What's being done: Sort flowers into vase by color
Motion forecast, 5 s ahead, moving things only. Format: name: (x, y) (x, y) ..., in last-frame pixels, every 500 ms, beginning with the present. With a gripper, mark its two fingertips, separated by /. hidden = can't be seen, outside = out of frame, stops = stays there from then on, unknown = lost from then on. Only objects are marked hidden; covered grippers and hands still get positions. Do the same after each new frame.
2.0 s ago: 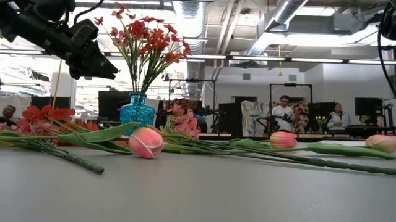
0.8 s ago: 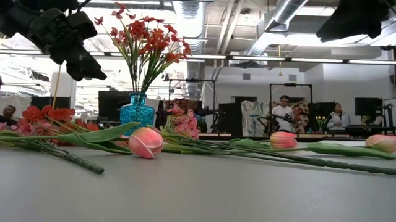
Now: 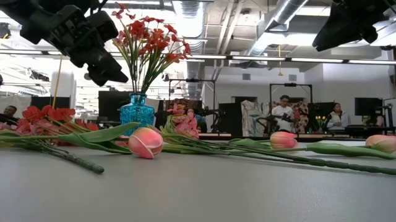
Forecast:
pink flower bunch: (232, 143) (232, 143) (232, 143) (232, 143) (232, 143) (226, 143) (215, 135) (225, 107) (239, 83) (251, 66) (254, 63)
robot's left gripper: (127, 80)/(121, 70) (151, 72)/(146, 65) (181, 89)/(173, 87) (197, 118)/(186, 120) (190, 150)/(176, 155) (190, 147)/(184, 149) (189, 139)/(188, 139) (211, 103)/(210, 103) (231, 76)/(231, 77) (240, 63)/(240, 64) (240, 63)/(240, 64)
robot's right gripper: (311, 44)/(316, 49) (311, 45)/(315, 49) (311, 45)/(315, 49) (313, 46)/(317, 51) (312, 46)/(316, 51) (312, 46)/(316, 51) (312, 46)/(316, 51) (311, 45)/(316, 52) (290, 34)/(294, 45) (267, 37)/(270, 49) (259, 53)/(263, 66)

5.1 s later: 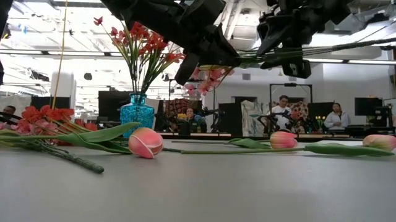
pink flower bunch: (254, 63) (257, 64) (262, 59) (278, 38) (316, 14) (365, 7) hidden hidden hidden hidden hidden
robot's left gripper: (240, 63)/(240, 64) (240, 62)/(240, 64) (240, 58)/(238, 66) (238, 57)/(236, 67) (233, 69)/(232, 77) (231, 72)/(230, 79) stops
robot's right gripper: (259, 56)/(263, 68) (260, 63)/(262, 70) (259, 68)/(259, 69) (269, 45)/(269, 46) (296, 10)/(296, 11) outside outside outside outside outside outside

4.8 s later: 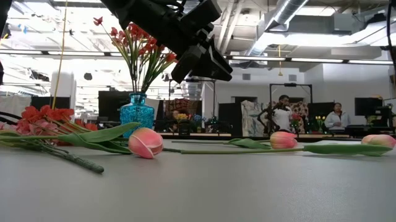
pink tulip: (257, 142) (257, 142) (257, 142) (257, 142) (257, 142) (257, 142) (257, 142) (258, 142) (258, 142) (251, 126) (222, 62)
robot's left gripper: (231, 72)/(231, 79) (231, 72)/(231, 79) (231, 72)/(231, 79) (236, 73)/(235, 78) (242, 65)/(243, 66) (245, 55)/(247, 55) (259, 92)/(261, 94) (263, 145)/(263, 150) (262, 152)/(262, 153) (260, 131)/(260, 131) (250, 57)/(250, 57)
robot's right gripper: outside outside outside (368, 7)/(359, 18) (337, 23)/(337, 30) (332, 27)/(333, 34) stops

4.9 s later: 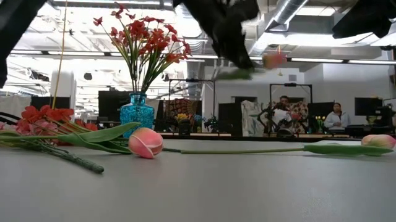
pink tulip: (243, 71) (141, 28) hidden hidden hidden hidden hidden hidden hidden hidden hidden
robot's left gripper: (253, 72)/(253, 72) (224, 3)/(224, 3) outside outside outside outside outside outside outside outside outside

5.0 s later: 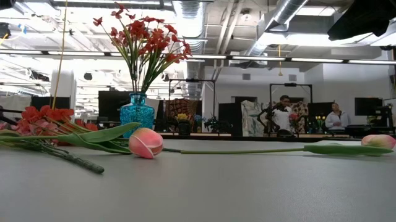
red flower bunch: (80, 131) (80, 131) (80, 131) (80, 131) (80, 131) (80, 131) (80, 132) (81, 134) (79, 133) (79, 127) (83, 108)
pink tulip: (99, 139) (99, 139) (99, 139) (99, 139) (99, 139) (99, 139) (99, 139) (96, 139) (89, 139) (85, 139) (82, 138)
robot's left gripper: outside outside (89, 14)/(104, 5) (86, 60)/(105, 56) (75, 98)/(96, 95) (68, 121)/(91, 118) (71, 136)/(92, 131) (74, 139)/(93, 134) (85, 136)/(88, 136) (90, 131)/(90, 131) (104, 94)/(104, 94)
robot's right gripper: (328, 34)/(329, 39) (328, 34)/(328, 39) (319, 41)/(322, 45) (313, 39)/(315, 42) (310, 49)/(312, 50) (308, 55)/(310, 55) stops

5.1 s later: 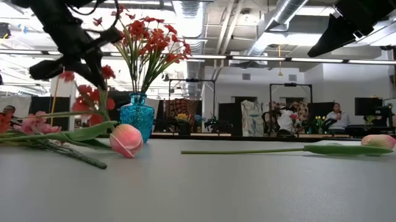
red flower bunch: (84, 105) (91, 91) (85, 105) (77, 121) (74, 125) (74, 126) (79, 130) (89, 114) (102, 90) (114, 67) (132, 45)
robot's left gripper: (105, 90)/(105, 90) (110, 59)/(110, 59) (103, 74)/(103, 74) (87, 93)/(90, 92) (63, 103)/(84, 100) (59, 129)/(83, 129) (75, 143)/(96, 143) (88, 142)/(99, 142) (99, 130)/(100, 130) (111, 81)/(111, 81) (142, 18)/(142, 18)

